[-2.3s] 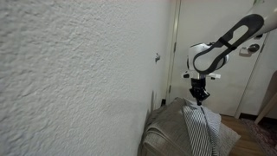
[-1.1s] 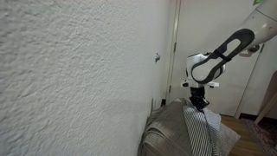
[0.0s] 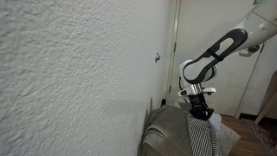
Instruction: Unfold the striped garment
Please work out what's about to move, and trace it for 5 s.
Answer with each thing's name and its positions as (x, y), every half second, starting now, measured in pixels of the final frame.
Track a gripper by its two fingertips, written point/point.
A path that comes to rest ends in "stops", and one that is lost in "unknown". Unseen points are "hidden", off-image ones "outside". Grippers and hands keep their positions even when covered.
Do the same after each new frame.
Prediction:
striped garment: (203, 131) (203, 131) (200, 130) (198, 130) (197, 129) stops
gripper: (206, 127)/(206, 127) (204, 132)/(204, 132) (187, 128)/(187, 128) (185, 127)/(185, 127) (176, 124)/(176, 124) (167, 112)/(167, 112) (171, 108)/(172, 108) (183, 106)/(183, 106) (193, 115)/(193, 115) (194, 119)/(205, 123) (202, 116)/(220, 122)

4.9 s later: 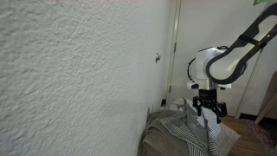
striped garment: (196, 129) (196, 129) (196, 129) (196, 129) (196, 129) (196, 129) (196, 129) (195, 129) (194, 128) (192, 127) (189, 127)
gripper: (201, 116)/(218, 122) (199, 120)/(216, 126) (187, 125)/(204, 132) (175, 124)/(192, 131) (167, 115)/(182, 124) (172, 111)/(184, 118) (173, 114)/(185, 121) (173, 116)/(183, 122) (174, 118)/(176, 120) (170, 113)/(170, 114) (166, 109)/(167, 110)

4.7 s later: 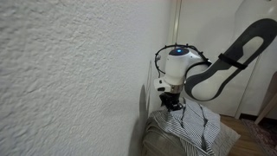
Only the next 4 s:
striped garment: (190, 127) (188, 127) (186, 126) stops
gripper: (168, 111)/(169, 111) (162, 106)/(162, 106) (154, 106)/(154, 106) (148, 101)/(149, 102) (149, 104)/(150, 106) (149, 93)/(155, 102) (164, 76)/(172, 90) (181, 66)/(188, 80) (182, 67)/(189, 80)

